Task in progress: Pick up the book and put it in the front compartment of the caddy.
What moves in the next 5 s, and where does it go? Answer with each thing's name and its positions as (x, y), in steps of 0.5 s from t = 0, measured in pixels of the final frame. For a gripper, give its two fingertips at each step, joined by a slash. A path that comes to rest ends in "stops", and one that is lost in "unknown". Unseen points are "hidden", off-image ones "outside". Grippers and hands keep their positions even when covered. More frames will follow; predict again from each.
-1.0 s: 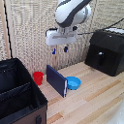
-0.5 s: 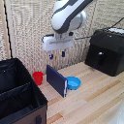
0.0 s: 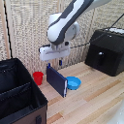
dark blue book: (56, 81) (56, 81) (56, 81) (55, 81) (58, 70) (61, 60) (63, 50) (63, 48) (61, 48) (56, 49) (47, 53)
gripper: (61, 66)/(50, 68) (61, 74)/(50, 76) (59, 76)/(50, 79) (55, 76)/(53, 77) (55, 66)/(52, 67) (60, 53)/(58, 54) (64, 45)/(61, 45) (66, 43)/(63, 43) (65, 42)/(62, 42) (61, 43)/(59, 43) (53, 46)/(50, 46)

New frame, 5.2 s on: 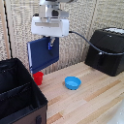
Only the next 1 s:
dark blue book: (44, 54) (33, 61) (23, 70)
gripper: (49, 48)/(46, 47) (39, 53)/(37, 53) (29, 61)/(27, 60)

